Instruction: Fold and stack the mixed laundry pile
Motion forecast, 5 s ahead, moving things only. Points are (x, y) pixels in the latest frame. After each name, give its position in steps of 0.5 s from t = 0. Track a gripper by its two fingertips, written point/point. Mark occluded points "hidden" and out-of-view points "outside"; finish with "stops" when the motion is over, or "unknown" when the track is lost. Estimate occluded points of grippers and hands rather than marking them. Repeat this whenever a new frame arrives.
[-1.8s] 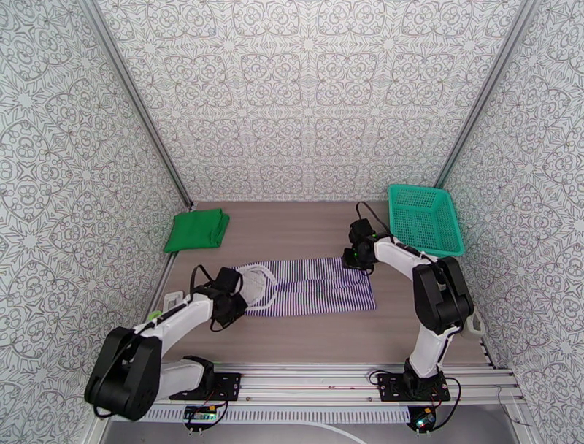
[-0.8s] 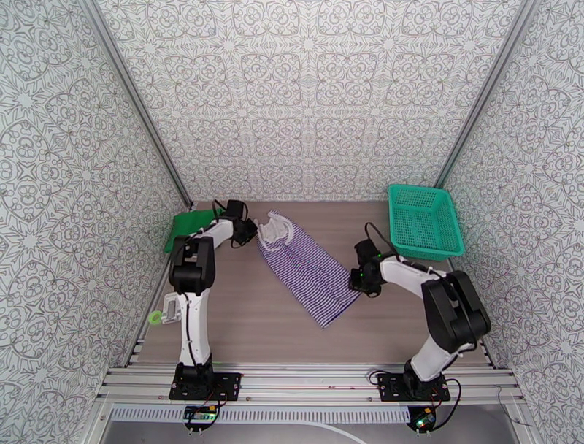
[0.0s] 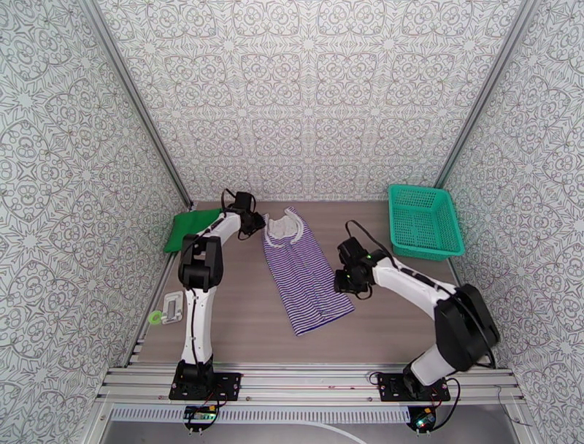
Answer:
left gripper: (266, 221)/(265, 224) (261, 218)/(259, 222) (272, 234)/(271, 237) (273, 238)/(272, 240) (274, 241)/(274, 244) (274, 243)/(273, 247) (271, 246)/(271, 253) (276, 278)/(277, 287) (279, 315)/(280, 325) (278, 323)/(278, 333) (279, 323)/(278, 333)
right gripper: (336, 286)/(336, 289) (334, 293)/(334, 296) (324, 318)/(324, 321) (319, 279)/(319, 282) (314, 240)/(314, 243) (313, 229)/(313, 233) (322, 227)/(322, 231) (335, 238)/(334, 246) (344, 297)/(344, 307) (335, 321)/(339, 334) (330, 322)/(336, 334)

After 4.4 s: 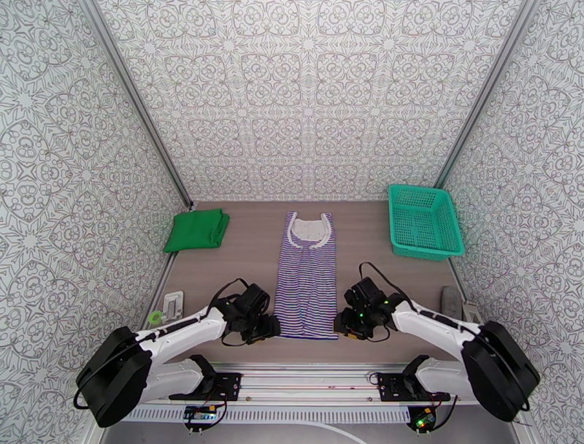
purple and white striped tank top: (308, 279) (308, 279) (308, 278) (308, 278) (308, 268) (308, 252) stops
left gripper: (278, 322)/(278, 333) (279, 323)/(278, 333) (279, 325)/(279, 332) (279, 328)/(279, 331) (284, 306)/(284, 309) (282, 270)/(282, 273) (285, 245)/(285, 248) (287, 240)/(287, 243) (288, 237)/(287, 240) (278, 225)/(280, 233) (288, 232)/(289, 238)
right gripper: (336, 321)/(339, 333) (331, 321)/(336, 334) (332, 325)/(335, 334) (335, 330)/(335, 333) (333, 309)/(333, 312) (331, 266)/(331, 269) (331, 246)/(331, 249) (329, 241)/(329, 244) (327, 238)/(327, 243) (332, 226)/(336, 236) (325, 233)/(327, 240)

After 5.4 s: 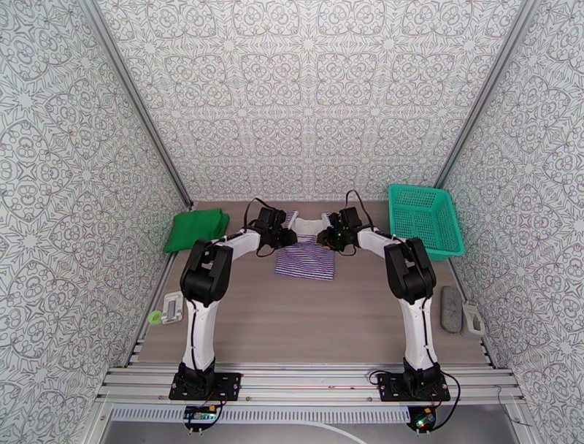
purple and white striped tank top: (307, 248) (306, 248) (305, 247) (305, 247) (306, 246) (306, 246) (305, 246) (305, 248) (305, 261) (305, 256) (305, 248)
left gripper: (297, 238)/(296, 242) (288, 231)/(289, 238) (282, 228)/(282, 237) (280, 240)/(280, 250) (279, 252)/(277, 263) (280, 260)/(278, 269) (278, 264)/(277, 269) (277, 270)/(277, 273) (277, 288)/(277, 290) (277, 269)/(277, 271) (277, 242)/(277, 245)
right gripper: (318, 238)/(319, 243) (325, 242)/(326, 249) (330, 247)/(332, 256) (328, 256)/(329, 264) (326, 264)/(326, 273) (326, 271)/(326, 276) (326, 271)/(326, 275) (327, 274)/(327, 278) (332, 288)/(332, 291) (333, 268)/(333, 271) (332, 243)/(332, 245)

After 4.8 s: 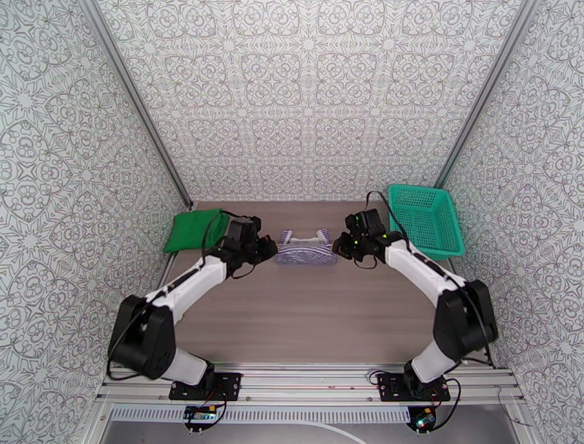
purple and white striped tank top: (306, 249) (304, 247) (303, 242) (303, 241) (303, 241) (303, 241) (303, 241) (303, 242) (302, 243) (300, 242) (274, 233)
left gripper: (276, 249)/(276, 252) (277, 231)/(277, 234) (278, 219)/(278, 227) (271, 215)/(272, 224) (262, 223)/(262, 234) (253, 234)/(250, 247) (255, 235)/(248, 253) (264, 237)/(260, 254) (273, 240)/(272, 255) (280, 239)/(277, 249) (260, 224)/(259, 227)
right gripper: (333, 249)/(333, 251) (330, 234)/(330, 237) (330, 223)/(329, 230) (333, 220)/(332, 229) (311, 236)/(311, 244) (284, 255)/(284, 263) (283, 251)/(283, 259) (283, 248)/(282, 255) (283, 246)/(282, 251) (286, 247)/(285, 251) (298, 256)/(297, 260)

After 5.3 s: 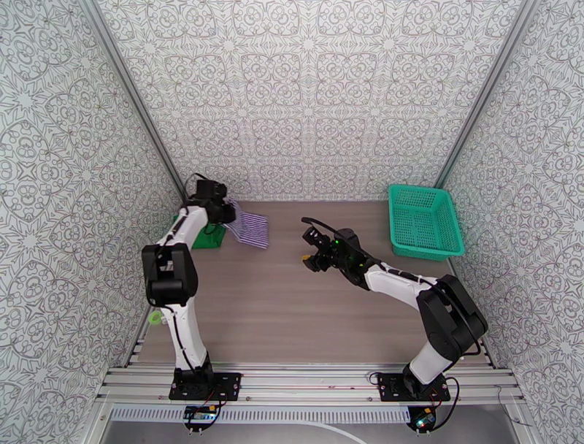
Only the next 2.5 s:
purple and white striped tank top: (245, 227) (206, 216) (203, 225) (200, 228) stops
left gripper: (235, 213)/(235, 217) (195, 205)/(195, 208) (192, 216)/(191, 220) (196, 206)/(195, 215) (225, 223)/(225, 232) (247, 269)/(247, 279)
right gripper: (304, 256)/(302, 259) (304, 256)/(302, 259) (304, 257)/(302, 259) (312, 259)/(311, 262) (351, 259)/(349, 262) (381, 264)/(378, 267)

